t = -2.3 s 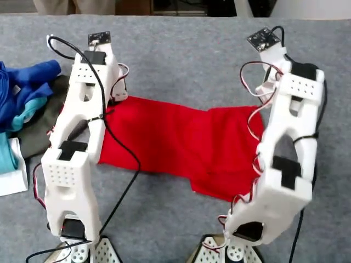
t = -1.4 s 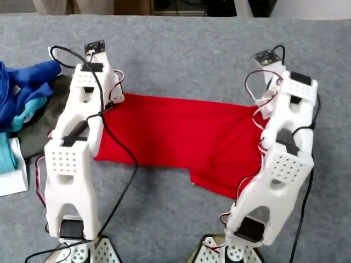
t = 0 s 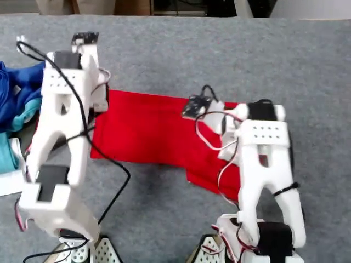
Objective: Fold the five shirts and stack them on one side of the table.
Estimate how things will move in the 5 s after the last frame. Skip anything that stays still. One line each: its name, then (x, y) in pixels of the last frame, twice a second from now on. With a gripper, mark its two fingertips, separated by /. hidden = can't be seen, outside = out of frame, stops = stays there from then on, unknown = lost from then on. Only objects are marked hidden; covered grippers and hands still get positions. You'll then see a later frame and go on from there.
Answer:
red shirt: (184, 139) (184, 139) (184, 139) (184, 139) (184, 139) (185, 139) (185, 140) (186, 139) (190, 130) (192, 125) (192, 124)
left gripper: (101, 116)/(90, 114) (98, 144)/(91, 144) (97, 144)/(90, 143) (97, 144)/(90, 143) (97, 141)/(91, 140) (99, 127)/(91, 128) (101, 114)/(92, 115) (99, 110)/(96, 111) (99, 99)/(96, 100) (100, 99)/(97, 100) (105, 96)/(102, 97)
right gripper: (227, 153)/(226, 161) (205, 159)/(203, 167) (203, 164)/(202, 173) (200, 184)/(198, 192) (207, 173)/(206, 181) (222, 145)/(224, 152) (237, 118)/(241, 122) (243, 115)/(246, 116) (245, 98)/(248, 99) (243, 92)/(246, 93) (245, 92)/(247, 93)

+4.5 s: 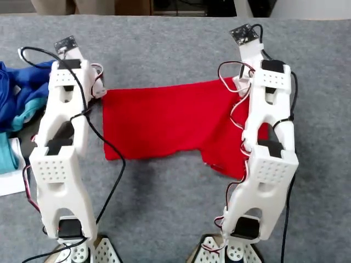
left gripper: (100, 99)/(97, 100) (105, 96)/(102, 97) (110, 94)/(106, 94) (113, 92)/(110, 92) (113, 92)/(110, 93) (114, 92)/(110, 93) (121, 90)/(115, 90) (128, 87)/(121, 87) (130, 85)/(123, 85) stops
right gripper: (243, 92)/(246, 93) (245, 92)/(247, 93) (246, 92)/(249, 93) (248, 92)/(251, 93) (254, 91)/(257, 92) (259, 91)/(262, 93) (262, 97)/(264, 102) (265, 103)/(266, 110) (244, 152)/(242, 161) (237, 166)/(235, 175) (236, 159)/(235, 163)

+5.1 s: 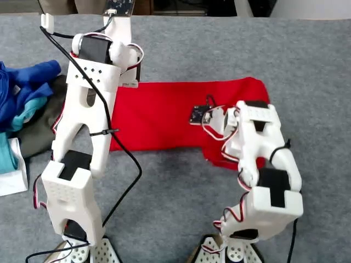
red shirt: (194, 119) (189, 115) (184, 111) stops
left gripper: (131, 85)/(123, 84) (131, 85)/(123, 84) (131, 85)/(123, 84) (131, 85)/(123, 84) (131, 85)/(123, 84) (131, 85)/(123, 84) (131, 85)/(123, 84) (131, 85)/(123, 84) (131, 85)/(123, 84) (126, 87)/(116, 88) (113, 93)/(98, 95)
right gripper: (236, 157)/(235, 160) (238, 137)/(237, 140) (229, 111)/(229, 114) (227, 91)/(227, 95) (216, 96)/(214, 102) (213, 100)/(212, 105) (225, 96)/(224, 101) (239, 100)/(239, 104) (253, 104)/(254, 108) (266, 101)/(269, 104) (279, 89)/(284, 91)

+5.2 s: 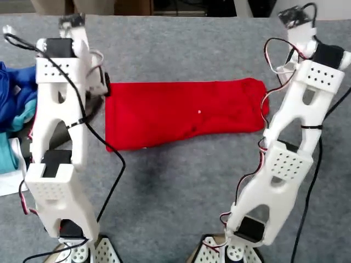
red shirt: (183, 111) (183, 111) (183, 111) (180, 108) (181, 107) (199, 107) (212, 105) (217, 103) (218, 105) (218, 107) (219, 108)
left gripper: (109, 95)/(91, 99) (117, 121)/(99, 117) (120, 120)/(103, 117) (113, 106)/(103, 105) (119, 96)/(116, 95) (174, 98)/(171, 98) (216, 102)/(213, 102) (239, 108)/(236, 108) (247, 112)/(244, 112) (236, 102)/(232, 102) (221, 94)/(216, 95)
right gripper: (284, 84)/(290, 85) (280, 96)/(285, 97) (280, 96)/(285, 96) (300, 96)/(304, 98) (317, 96)/(321, 100) stops

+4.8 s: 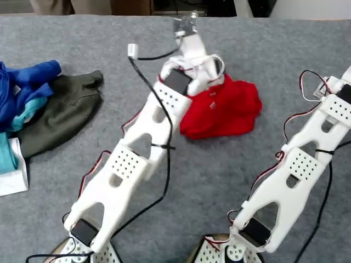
left gripper: (216, 84)/(212, 85) (229, 110)/(222, 110) (218, 114)/(210, 115) (190, 104)/(182, 105) (167, 96)/(161, 97) (149, 89)/(144, 91) (145, 87)/(140, 89) stops
right gripper: (319, 98)/(323, 101) (319, 98)/(323, 101) (319, 98)/(323, 101) (319, 98)/(323, 101) (294, 96)/(298, 99) (253, 93)/(258, 95) (232, 102)/(236, 105) (245, 90)/(249, 92) (294, 89)/(297, 92) (322, 94)/(326, 97) (323, 94)/(327, 98)

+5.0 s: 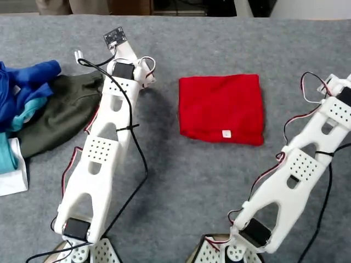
red shirt: (221, 109) (221, 109) (221, 109) (221, 109) (221, 109) (221, 108) (221, 107) (226, 105) (240, 103) (254, 100) (273, 122)
right gripper: (323, 94)/(327, 98) (295, 90)/(300, 92) (288, 101)/(295, 105) (273, 128)/(282, 139) (257, 136)/(264, 148) (252, 130)/(258, 139) (248, 124)/(251, 129) (252, 116)/(253, 119) (268, 105)/(270, 108) (285, 95)/(287, 98) (302, 122)/(304, 125)

